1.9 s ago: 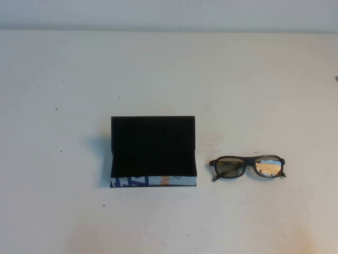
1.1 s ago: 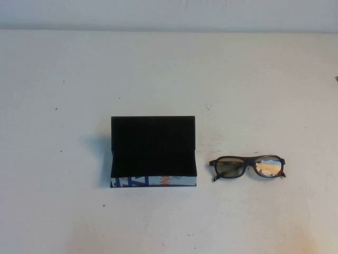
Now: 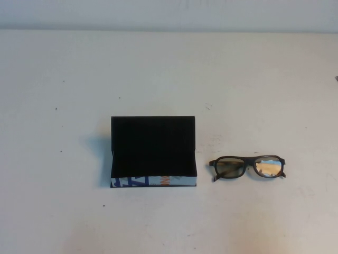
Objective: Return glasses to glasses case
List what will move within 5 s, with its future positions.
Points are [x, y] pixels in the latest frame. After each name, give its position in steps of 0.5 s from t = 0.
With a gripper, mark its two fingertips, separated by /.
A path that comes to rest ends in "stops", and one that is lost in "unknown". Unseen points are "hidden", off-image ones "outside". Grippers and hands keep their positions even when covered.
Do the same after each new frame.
dark-framed glasses: [248, 167] [248, 167] [248, 167] [248, 167] [248, 167] [248, 167] [251, 172] [259, 167] [206, 155] [161, 156] [154, 169]
robot's right gripper: outside [317, 192]/[317, 192] [260, 183]/[262, 174] [251, 176]/[250, 155] [251, 178]/[249, 158] [249, 184]/[247, 164] [251, 181]/[249, 170] [258, 177]/[257, 173] [215, 139]/[215, 135] [158, 160]/[157, 157] [154, 167]/[154, 163]

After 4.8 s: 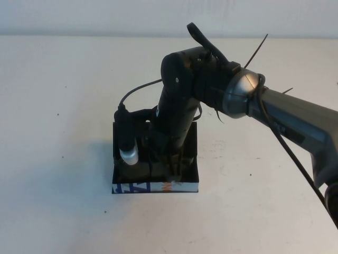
robot's right gripper: [154, 166]/[154, 163] [155, 171]/[155, 167] [154, 173]/[153, 169] [154, 169]/[153, 166] [158, 166]/[157, 162] [157, 169]/[157, 166] [157, 170]/[156, 166] [157, 168]/[155, 157] [155, 124]/[156, 120] [165, 114]/[165, 114] [174, 107]/[174, 107]

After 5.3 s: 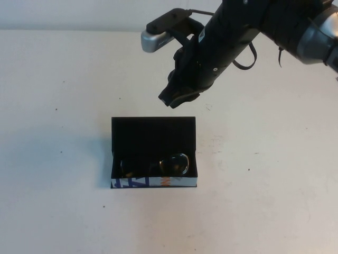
robot's left gripper: outside [95, 181]/[95, 181] [133, 181]/[133, 181] [140, 174]/[140, 174] [161, 190]/[161, 190] [156, 188]/[156, 188] [158, 186]/[158, 186] [155, 184]/[155, 184] stops
robot's right gripper: [171, 102]/[171, 102] [170, 98]/[170, 98] [172, 90]/[172, 90] [161, 87]/[161, 87] [175, 87]/[175, 87] [175, 88]/[175, 88] [173, 89]/[173, 89] [172, 91]/[172, 91] [170, 113]/[170, 113] [162, 108]/[162, 108] [152, 117]/[152, 117]

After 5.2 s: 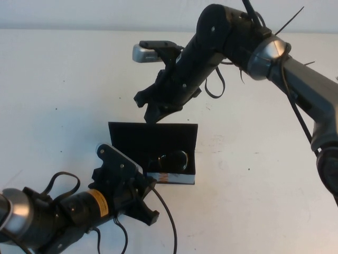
black glasses case: [153, 152] [152, 162] stops
robot's left gripper: [155, 184]/[155, 184] [156, 181]/[156, 181] [150, 160]/[150, 160] [21, 118]/[21, 118] outside [26, 236]/[26, 236] [22, 242]/[22, 242] stops
robot's right gripper: [150, 123]/[150, 123] [153, 163]/[153, 163] [163, 132]/[163, 132] [229, 138]/[229, 138] [300, 195]/[300, 195] [299, 196]/[299, 196] [300, 192]/[300, 192] outside outside outside outside

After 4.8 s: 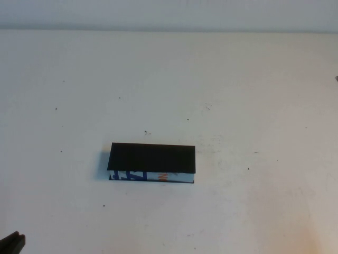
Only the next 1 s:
robot's left gripper: [21, 242]/[21, 242] [9, 216]/[9, 216] outside

